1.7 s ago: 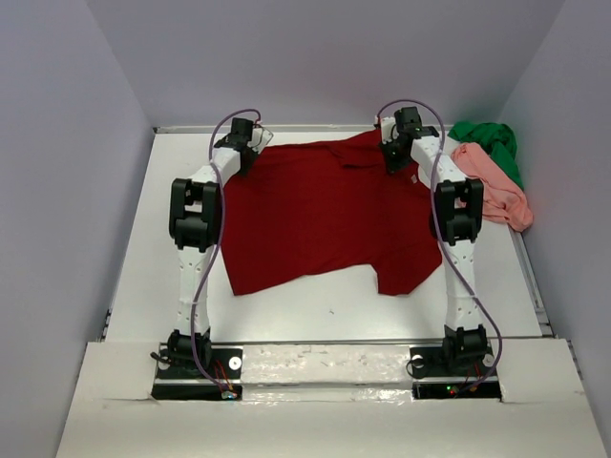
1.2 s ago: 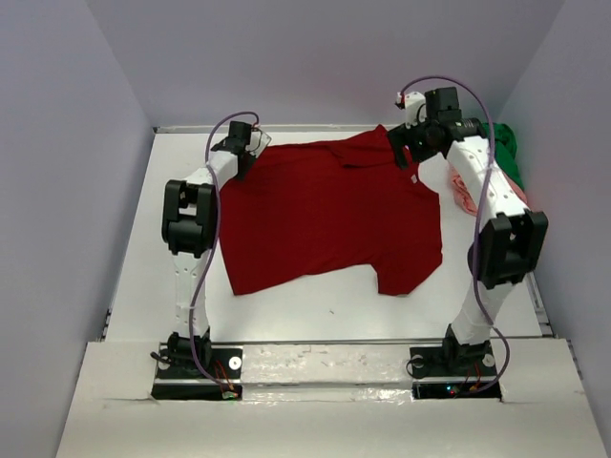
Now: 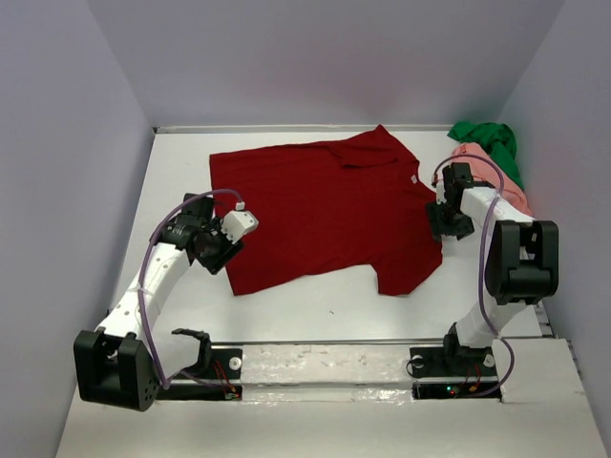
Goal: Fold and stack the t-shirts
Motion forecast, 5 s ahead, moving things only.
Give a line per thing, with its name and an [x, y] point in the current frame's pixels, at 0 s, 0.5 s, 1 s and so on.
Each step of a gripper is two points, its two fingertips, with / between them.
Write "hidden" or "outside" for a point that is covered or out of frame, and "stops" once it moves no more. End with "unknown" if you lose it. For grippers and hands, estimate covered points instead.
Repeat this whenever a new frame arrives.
red t-shirt: [327, 210] [327, 210] [327, 210] [327, 210] [327, 210] [327, 210] [327, 210] [329, 210] [332, 198] [329, 155] [333, 152]
robot's left gripper: [213, 252]/[224, 265] [210, 253]/[222, 267] [209, 255]/[221, 270] [208, 266]/[219, 284] [230, 277]/[235, 307] [233, 270]/[240, 300] [238, 276]/[244, 304] [243, 290]/[243, 290] [235, 224]/[235, 224] [201, 109]/[201, 109] [176, 117]/[176, 117]
robot's right gripper: [439, 242]/[459, 238] [430, 240]/[445, 238] [430, 239]/[441, 237] [434, 240]/[434, 240] [434, 240]/[434, 240] [434, 241]/[434, 241] [434, 241]/[434, 241] [434, 241]/[434, 241] [439, 208]/[439, 208] [438, 110]/[438, 110] [475, 113]/[475, 113]

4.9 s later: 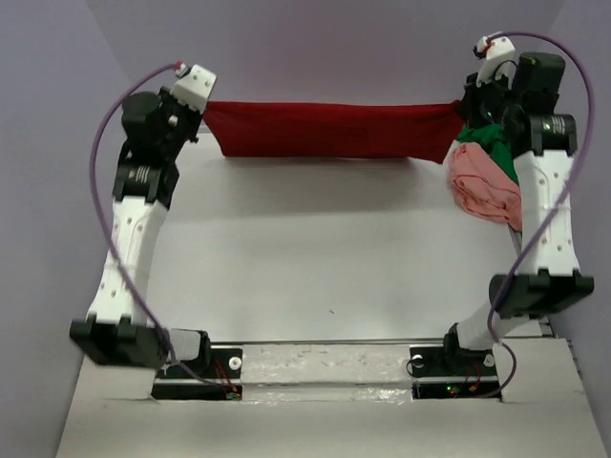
red t-shirt: [332, 131] [334, 210] [334, 217] [341, 196] [348, 202] [336, 225] stops
robot's left gripper: [193, 103]/[193, 103] [162, 158]/[162, 158] [192, 115]/[192, 115] [207, 83]/[207, 83] [174, 150]/[197, 163] [195, 198]/[221, 224] [226, 222]/[232, 228] [216, 235]/[223, 243] [221, 252]/[226, 258] [214, 256]/[224, 268] [212, 255]/[222, 268]
robot's right gripper: [458, 106]/[458, 106] [499, 148]/[499, 148] [461, 108]/[461, 108] [453, 81]/[453, 81] [455, 164]/[460, 162] [433, 200]/[466, 191] [427, 208]/[427, 208] [435, 235]/[437, 234] [429, 252]/[431, 252] [430, 262]/[436, 261] [432, 275]/[440, 273]

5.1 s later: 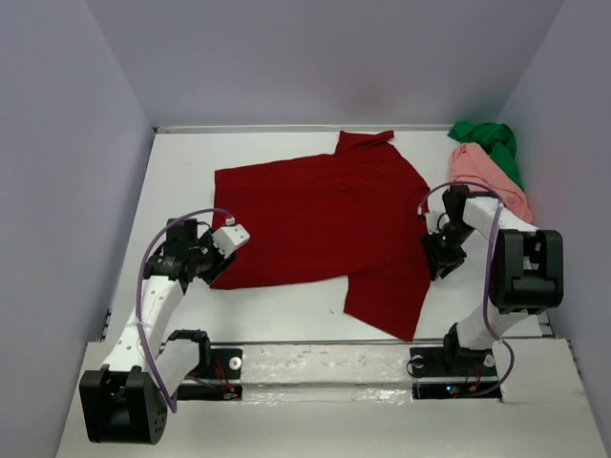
robot's left gripper: [212, 255]/[222, 268] [210, 256]/[220, 268] [210, 256]/[220, 269] [210, 256]/[220, 268] [209, 256]/[220, 268] [209, 255]/[220, 269] [208, 264]/[218, 280] [213, 277]/[217, 295] [215, 279]/[218, 296] [215, 289]/[215, 289] [213, 269]/[213, 269]
robot's right gripper: [432, 279]/[440, 277] [428, 280]/[435, 278] [425, 277]/[432, 274] [428, 276]/[435, 273] [425, 281]/[432, 279] [427, 282]/[427, 282] [431, 279]/[431, 279] [432, 275]/[432, 275] [431, 275]/[431, 275] [432, 275]/[432, 275] [438, 266]/[438, 266]

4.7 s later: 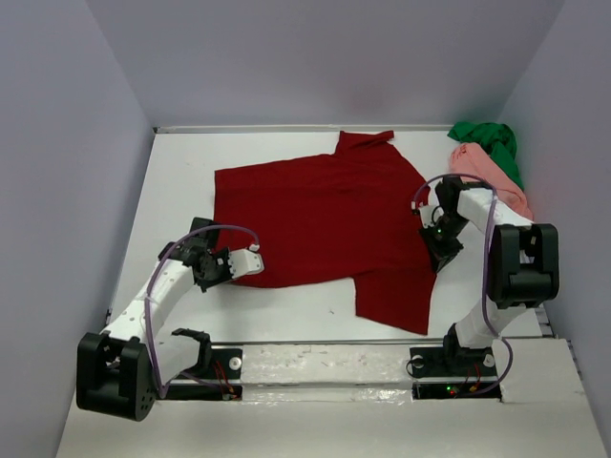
red t-shirt: [337, 225] [338, 224] [338, 221] [337, 214] [336, 212] stops
robot's left gripper: [215, 279]/[215, 279] [211, 269]/[211, 269] [207, 260]/[207, 260] [207, 255]/[207, 255] [208, 250]/[208, 250] [211, 245]/[211, 245] [208, 238]/[211, 244] [186, 191]/[209, 213] [168, 210]/[198, 224] [162, 227]/[192, 238] [155, 227]/[187, 237]
robot's right gripper: [434, 272]/[434, 272] [440, 264]/[440, 264] [441, 260]/[441, 260] [438, 242]/[438, 242] [434, 233]/[434, 233] [431, 231]/[431, 231] [426, 230]/[435, 227] [423, 213]/[444, 204] [420, 274]/[432, 259] [403, 285]/[409, 267] [398, 286]/[405, 268]

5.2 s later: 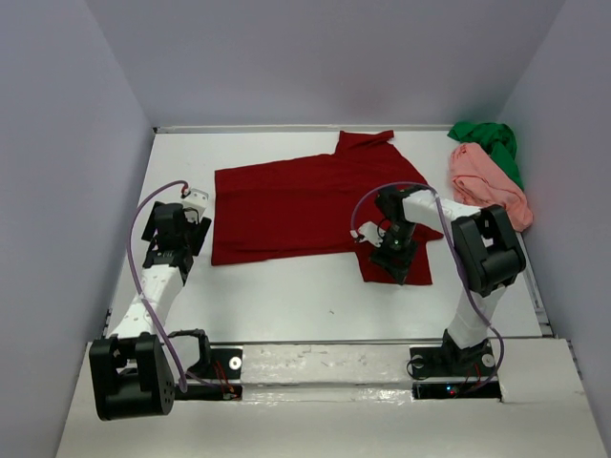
robot's right gripper: [399, 283]/[405, 268] [401, 276]/[405, 268] [399, 280]/[404, 268] [402, 274]/[403, 270] [401, 268]/[401, 268] [388, 237]/[388, 237] [386, 218]/[386, 218] [386, 204]/[386, 204] [386, 190]/[386, 190] [384, 188]/[384, 188] [377, 190]/[386, 170]

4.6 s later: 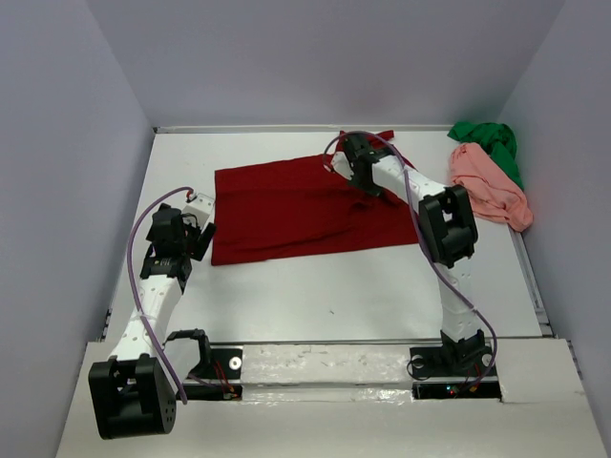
robot's left gripper: [162, 228]/[193, 240] [163, 228]/[193, 241] [164, 228]/[194, 241] [166, 228]/[197, 240] [167, 228]/[198, 241] [168, 228]/[198, 241] [167, 228]/[197, 241] [182, 230]/[209, 249] [191, 240]/[214, 261] [196, 239]/[218, 259] [197, 235]/[219, 255]
robot's right gripper: [384, 187]/[384, 187] [376, 189]/[386, 167] [386, 178]/[386, 178] [380, 209]/[380, 209] [364, 222]/[364, 222] [360, 196]/[360, 196] [361, 172]/[361, 172] [391, 202]/[396, 196] [397, 226]/[397, 226] [401, 230]/[401, 230] [402, 229]/[402, 229]

